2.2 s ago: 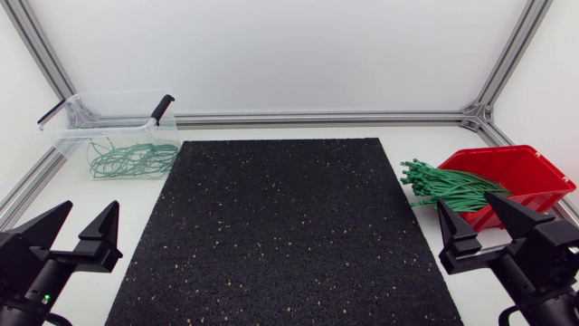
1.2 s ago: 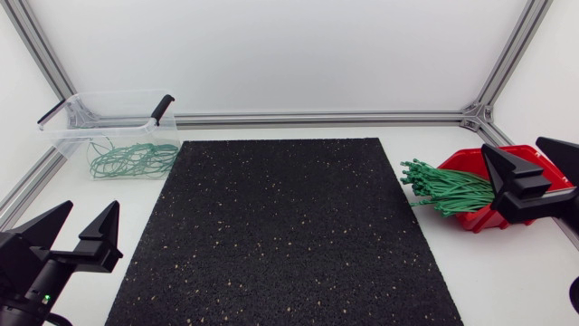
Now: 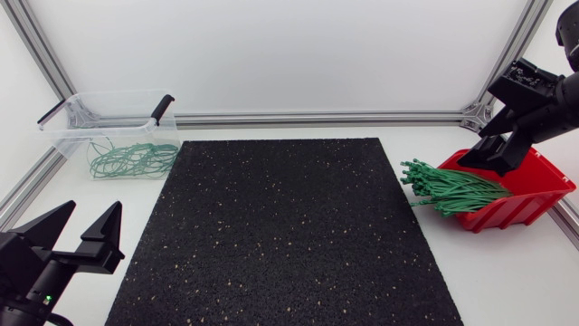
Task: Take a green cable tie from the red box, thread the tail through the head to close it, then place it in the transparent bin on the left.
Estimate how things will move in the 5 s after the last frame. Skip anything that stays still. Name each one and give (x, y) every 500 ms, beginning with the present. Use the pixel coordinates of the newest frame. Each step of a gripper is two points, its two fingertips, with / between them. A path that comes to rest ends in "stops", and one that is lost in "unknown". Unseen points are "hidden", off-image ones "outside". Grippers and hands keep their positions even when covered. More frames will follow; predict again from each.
green cable tie: (472, 204) (472, 204) (472, 204) (472, 204) (472, 204) (472, 204) (472, 204) (471, 206) (471, 205) (466, 206) (444, 202)
right gripper: (458, 162)/(479, 134) (461, 190)/(470, 161) (464, 217)/(462, 188) (464, 225)/(459, 199) (462, 223)/(457, 200) (460, 220)/(456, 201) (458, 217)/(454, 202) (453, 216)/(451, 208) (452, 213)/(450, 206) (445, 211)/(444, 208) (421, 189)/(420, 186)

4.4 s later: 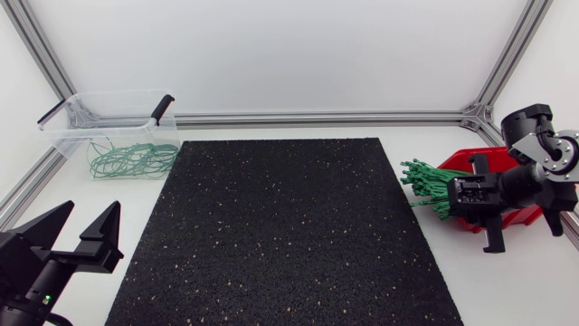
green cable tie: (470, 206) (448, 203) (426, 199) (391, 205) (307, 245) (304, 232) (307, 232) (311, 235) (303, 229) (298, 225) (298, 225)
left gripper: (72, 201)/(119, 201) (73, 202)/(118, 202) (74, 203)/(118, 202) (100, 208)/(134, 204) (230, 232)/(215, 208) (307, 197)/(298, 184) (303, 178)/(301, 175) (302, 179)/(301, 176) (295, 172)/(294, 169) (291, 158)/(289, 155) (291, 145)/(289, 142)
right gripper: (450, 216)/(449, 213) (426, 193)/(425, 190) (402, 171)/(401, 168) (368, 160)/(366, 157) (291, 192)/(289, 188) (296, 164)/(295, 160) (299, 164)/(297, 160) (300, 168)/(299, 165) (296, 179)/(294, 175) (292, 187)/(290, 183) (291, 187)/(289, 183)

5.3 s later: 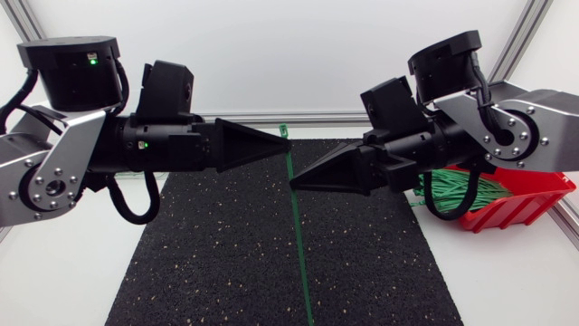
green cable tie: (298, 225) (279, 211) (261, 197) (255, 195) (257, 199) (259, 203) (260, 205) (260, 205) (259, 197) (256, 187) (254, 177)
left gripper: (291, 145)/(289, 142) (269, 129)/(268, 126) (248, 113)/(247, 110) (241, 109)/(240, 107) (246, 114)/(245, 111) (250, 118)/(249, 115) (252, 120)/(251, 117) (252, 120)/(251, 117) (255, 121)/(254, 118) (258, 122)/(258, 119) (262, 123)/(261, 120)
right gripper: (291, 187)/(289, 183) (303, 196)/(305, 178) (315, 205)/(320, 174) (310, 222)/(314, 191) (293, 245)/(294, 224) (276, 268)/(273, 256) (266, 275)/(263, 269) (261, 271)/(259, 268) (253, 244)/(253, 243) (244, 211)/(245, 213) (235, 178)/(237, 182)

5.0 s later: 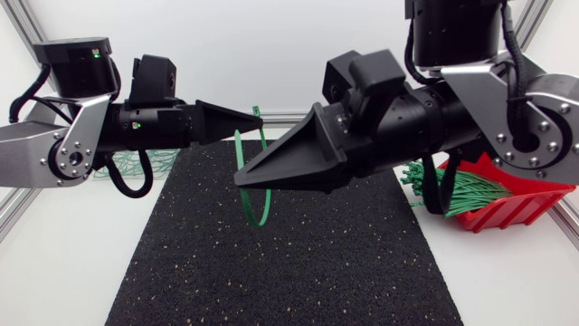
green cable tie: (254, 177) (267, 191) (271, 198) (269, 195) (270, 194) (271, 196) (271, 197) (276, 200) (277, 202) (271, 201) (263, 199)
left gripper: (262, 123)/(261, 120) (264, 146)/(262, 143) (263, 158)/(261, 155) (262, 156)/(261, 153) (263, 154)/(262, 151) (266, 161)/(265, 157) (268, 165)/(267, 162) (273, 169)/(271, 166) (276, 172)/(274, 168) (267, 174)/(266, 171) (256, 177)/(255, 174)
right gripper: (235, 178)/(237, 182) (251, 166)/(253, 169) (254, 163)/(256, 166) (253, 164)/(255, 166) (255, 161)/(257, 164) (258, 152)/(260, 158) (276, 134)/(283, 159) (262, 133)/(272, 160) (263, 143)/(267, 151) (272, 142)/(273, 142) (280, 138)/(282, 134)

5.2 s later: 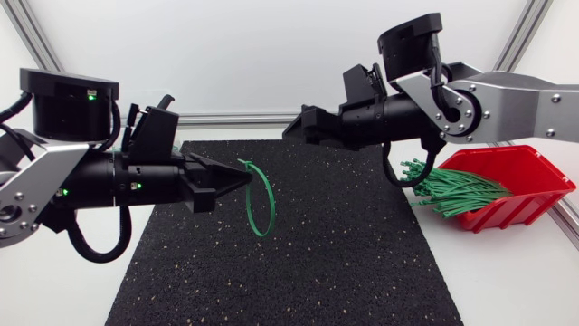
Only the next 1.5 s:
green cable tie: (260, 198) (214, 186) (168, 173) (122, 160)
left gripper: (252, 178)/(251, 176) (188, 173)/(204, 171) (124, 167)/(157, 165) (60, 161)/(110, 160)
right gripper: (283, 137)/(285, 131) (342, 149)/(360, 143) (401, 161)/(435, 155) (460, 174)/(510, 167)

